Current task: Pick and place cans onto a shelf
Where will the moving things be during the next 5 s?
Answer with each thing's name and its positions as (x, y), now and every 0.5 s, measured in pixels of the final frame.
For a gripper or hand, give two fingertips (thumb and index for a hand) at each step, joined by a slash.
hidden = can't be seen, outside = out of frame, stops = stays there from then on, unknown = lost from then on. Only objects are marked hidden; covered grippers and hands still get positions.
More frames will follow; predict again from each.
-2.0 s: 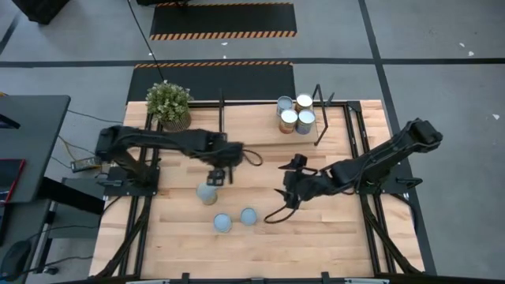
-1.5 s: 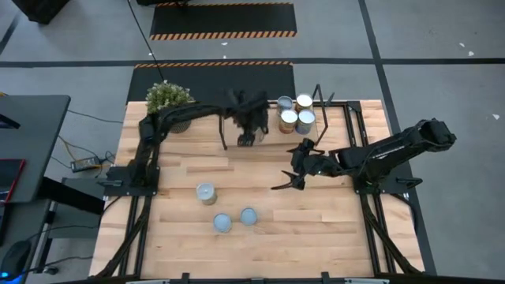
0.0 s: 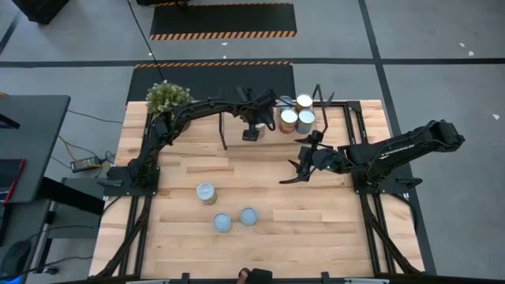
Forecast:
tall can with silver lid: (258, 129) (263, 125) (259, 126) (260, 126) (264, 124) (268, 122) (271, 117) (272, 114) (272, 110) stops
human hand: (239, 282)/(245, 271) (247, 282)/(252, 273) (234, 282)/(238, 277) (227, 282)/(230, 275) (232, 282)/(235, 273) (236, 281)/(240, 271) (240, 280)/(246, 267) (243, 280)/(250, 267) (242, 281)/(250, 268) outside outside
robot's left gripper: (256, 114)/(255, 132) (265, 113)/(264, 131) (257, 104)/(257, 123) (248, 110)/(251, 128) (255, 108)/(258, 125) (259, 108)/(263, 125) (263, 98)/(267, 117) (266, 102)/(270, 120) (267, 96)/(271, 114) (261, 112)/(265, 130) (265, 136)/(265, 155)

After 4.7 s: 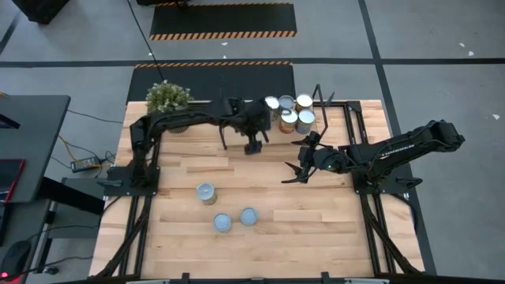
robot's left gripper: (258, 126)/(261, 145) (271, 131)/(272, 151) (276, 171)/(270, 187) (251, 175)/(246, 191) (229, 175)/(224, 192) (215, 173)/(210, 191) (203, 177)/(198, 195) (207, 175)/(205, 192) (207, 174)/(204, 191) (201, 171)/(199, 188) (207, 178)/(205, 195)
robot's right gripper: (285, 162)/(291, 143) (279, 164)/(285, 145) (274, 165)/(281, 147) (248, 166)/(257, 148) (225, 174)/(234, 154) (218, 191)/(225, 169) (211, 203)/(217, 180) (205, 196)/(211, 173) (205, 186)/(212, 165) (215, 201)/(219, 180) (228, 209)/(229, 187)

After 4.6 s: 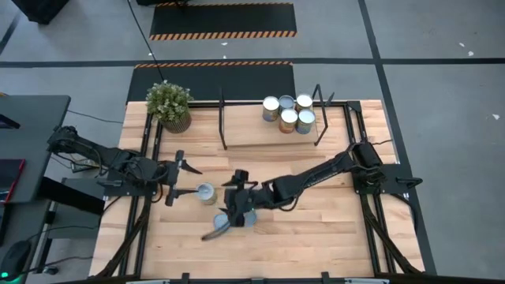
tall can with pale green label: (207, 194) (207, 194) (207, 194) (215, 194) (223, 193) (229, 193) (238, 177) (247, 161) (256, 144) hidden hidden
robot's left gripper: (202, 174)/(199, 191) (207, 177)/(205, 193) (187, 172)/(192, 185) (190, 178)/(195, 191) (209, 182)/(212, 196) (216, 179)/(220, 193) (224, 176)/(228, 190) (224, 178)/(227, 193) (225, 183)/(227, 198) stops
robot's right gripper: (219, 208)/(222, 185) (232, 205)/(234, 183) (236, 200)/(237, 179) (231, 201)/(232, 179) (235, 203)/(235, 182) (241, 198)/(242, 178) (237, 201)/(238, 181) (243, 191)/(244, 174) (252, 151)/(258, 135) (258, 136)/(266, 121) (260, 133)/(269, 118)

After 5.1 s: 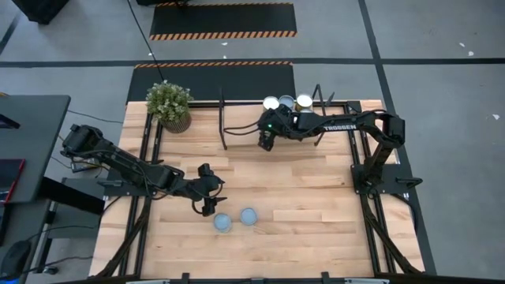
can with blue-grey lid: (223, 223) (223, 223) (223, 223) (223, 223) (223, 223) (223, 223) (226, 221) (231, 216) (236, 212) hidden hidden
robot's left gripper: (225, 183)/(227, 198) (225, 183)/(227, 198) (225, 183)/(227, 198) (225, 183)/(227, 198) (217, 196)/(215, 212) (202, 218)/(197, 233) (215, 212)/(214, 228) (223, 200)/(225, 215) (225, 197)/(226, 213) (222, 197)/(221, 214) (222, 201)/(220, 218)
robot's right gripper: (260, 134)/(269, 118) (262, 131)/(272, 114) (268, 127)/(277, 110) (263, 127)/(272, 109) (252, 170)/(258, 149) (242, 208)/(243, 187) (239, 226)/(238, 204) (234, 228)/(234, 206) (234, 222)/(234, 204) (240, 174)/(243, 157) (243, 137)/(249, 122)

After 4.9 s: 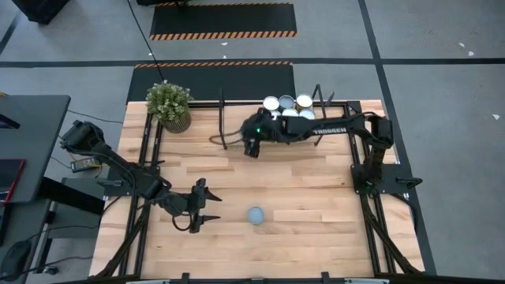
robot's left gripper: (222, 202)/(220, 218) (222, 202)/(220, 218) (222, 201)/(221, 218) (222, 201)/(220, 218) (222, 202)/(220, 218) (222, 203)/(220, 219) (221, 203)/(219, 219) (218, 201)/(215, 217) (209, 197)/(205, 213) stops
robot's right gripper: (242, 141)/(247, 126) (246, 135)/(253, 119) (250, 132)/(257, 115) (247, 133)/(254, 115) (240, 197)/(238, 177) (248, 228)/(245, 207) (254, 226)/(251, 205) (251, 209)/(250, 192) (238, 162)/(240, 146) (235, 149)/(237, 133) (232, 141)/(234, 126)

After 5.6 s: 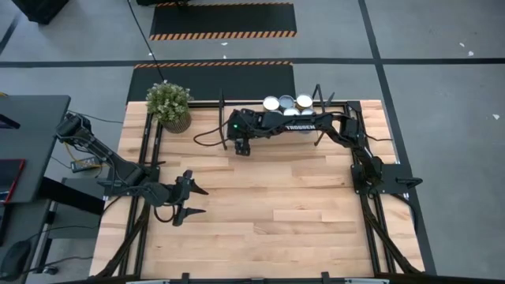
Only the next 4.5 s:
robot's left gripper: (208, 195)/(206, 211) (208, 195)/(206, 211) (208, 194)/(205, 210) (210, 192)/(209, 209) (213, 190)/(211, 207) (221, 189)/(218, 206) (215, 164)/(215, 180) (202, 160)/(202, 176) (201, 157)/(202, 171) (198, 151)/(199, 162)
robot's right gripper: (236, 143)/(238, 126) (239, 137)/(242, 120) (237, 142)/(239, 124) (245, 168)/(247, 151) (254, 183)/(256, 166) (265, 186)/(268, 169) (292, 169)/(295, 153) (310, 159)/(313, 143) (315, 151)/(320, 136) (318, 152)/(322, 139)

